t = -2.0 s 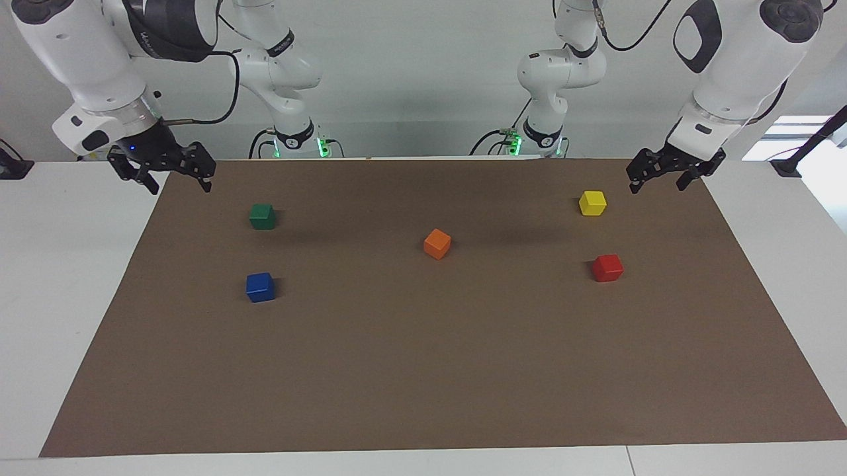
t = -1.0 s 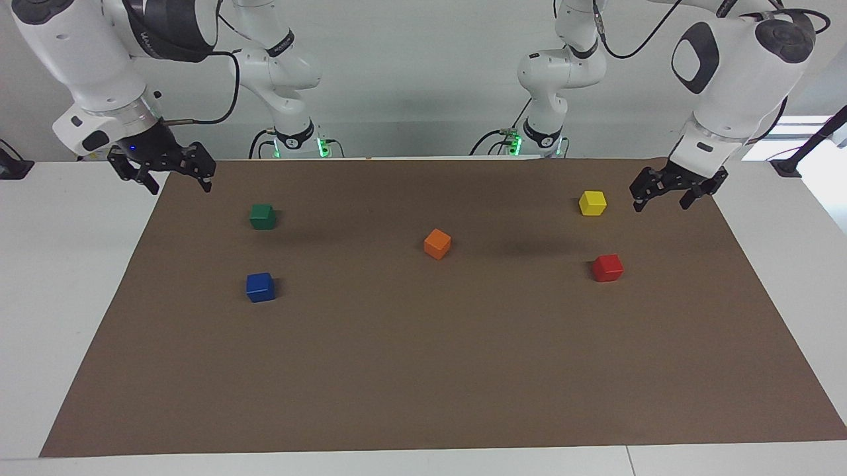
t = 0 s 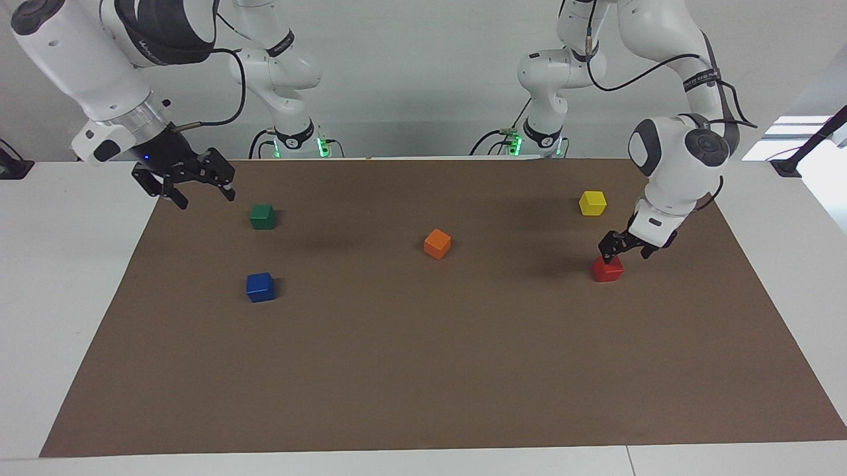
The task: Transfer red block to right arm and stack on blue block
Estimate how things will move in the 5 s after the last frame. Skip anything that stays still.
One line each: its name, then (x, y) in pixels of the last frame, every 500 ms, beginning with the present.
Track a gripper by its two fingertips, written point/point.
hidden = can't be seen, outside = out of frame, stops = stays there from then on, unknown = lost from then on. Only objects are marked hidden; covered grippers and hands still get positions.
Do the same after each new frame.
red block: (607, 268) (607, 268) (607, 268) (608, 265) (583, 226) (559, 187) (508, 160) (456, 173) (424, 177) (402, 184) (396, 184)
robot's left gripper: (607, 261)/(643, 256) (595, 266)/(628, 261) (590, 271)/(622, 266) (595, 272)/(613, 269) (589, 249)/(603, 240) (546, 188)/(555, 177) (498, 168)/(503, 155) (439, 187)/(437, 172) (418, 192)/(411, 174) (399, 198)/(391, 180) (390, 200)/(383, 182)
robot's right gripper: (184, 204)/(229, 197) (239, 232)/(266, 210) (288, 233)/(291, 205) (315, 225)/(301, 200) (321, 210)/(299, 182) (351, 204)/(329, 176) (374, 206)/(354, 181) (386, 207)/(368, 181) (391, 212)/(376, 188) stops

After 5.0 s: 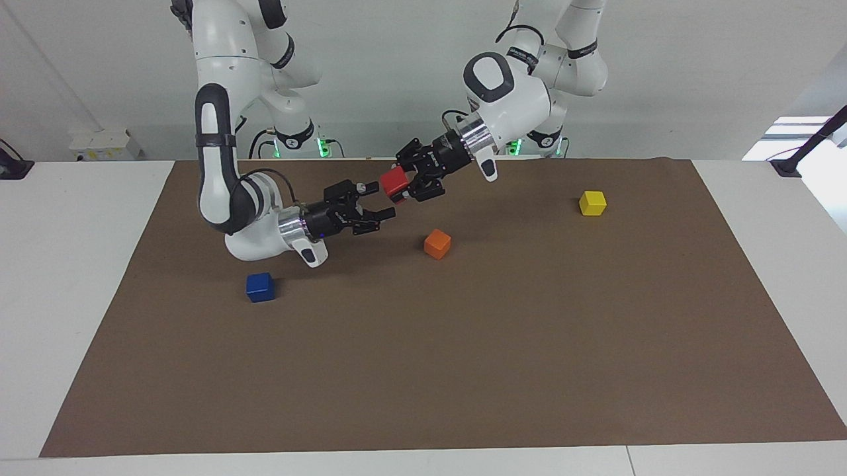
red block: (396, 184) (386, 193) (378, 199) (377, 200) (377, 200) (377, 200) (377, 200) (377, 200) (379, 203) (381, 206) (385, 214)
robot's left gripper: (390, 201)/(382, 183) (381, 207)/(373, 189) (372, 214)/(364, 195) (371, 214)/(364, 196) (372, 215)/(365, 197) (372, 215)/(365, 197) (372, 216)/(365, 197) (372, 216)/(365, 197) (376, 218)/(365, 191) (382, 221)/(369, 190) (411, 236)/(398, 201)
robot's right gripper: (395, 211)/(379, 187) (394, 211)/(379, 187) (395, 212)/(380, 188) (398, 214)/(384, 190) (401, 209)/(393, 194) (401, 209)/(394, 195) (401, 209)/(394, 195) (401, 209)/(394, 195) (402, 212)/(395, 198) (403, 214)/(397, 200) (405, 221)/(399, 207)

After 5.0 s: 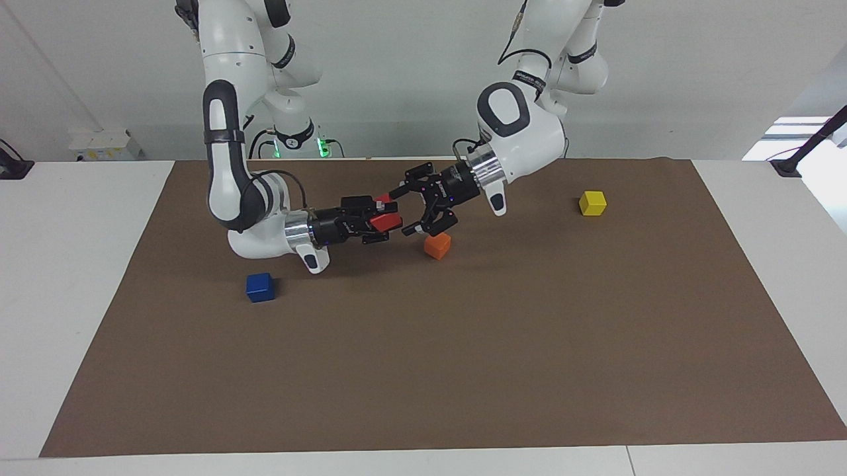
red block: (385, 214) (374, 219) (352, 228) (302, 252) (255, 266) (232, 273) (235, 284) (249, 292) (253, 291) (255, 287) (253, 281)
robot's left gripper: (417, 238)/(403, 204) (492, 258)/(478, 225) (540, 249)/(537, 224) (573, 224)/(597, 219) (603, 191)/(640, 194) (627, 182)/(670, 183) stops
robot's right gripper: (405, 221)/(399, 207) (398, 230)/(395, 216) (367, 241)/(373, 229) (308, 266)/(323, 259) (249, 281)/(272, 279) (219, 289)/(245, 287) (231, 299)/(256, 296) (239, 305)/(264, 303) (243, 304)/(267, 302) (246, 300)/(270, 297) (244, 293)/(268, 291)

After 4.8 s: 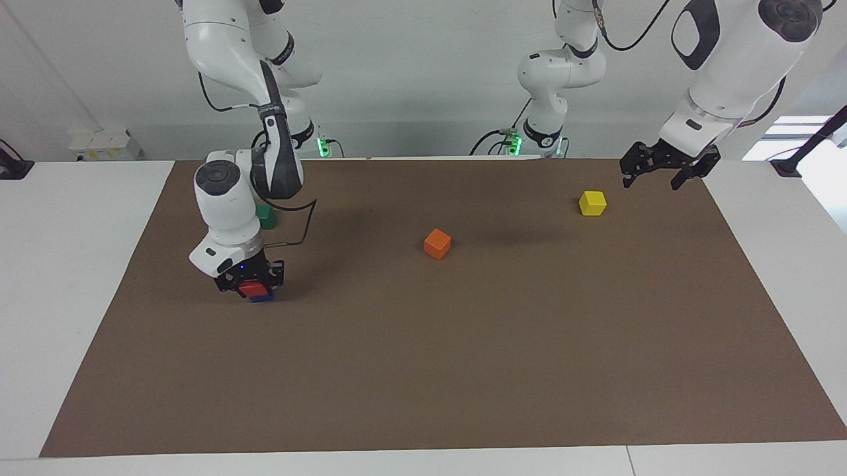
robot's right gripper: (244, 296)/(268, 294) (244, 290)/(268, 288) (239, 291)/(263, 289) (239, 293)/(263, 291) (237, 292)/(261, 290) (233, 292)/(261, 290) (226, 291)/(266, 288) (227, 291)/(268, 289) (218, 251)/(262, 248) (193, 186)/(239, 184) (174, 179)/(222, 178)

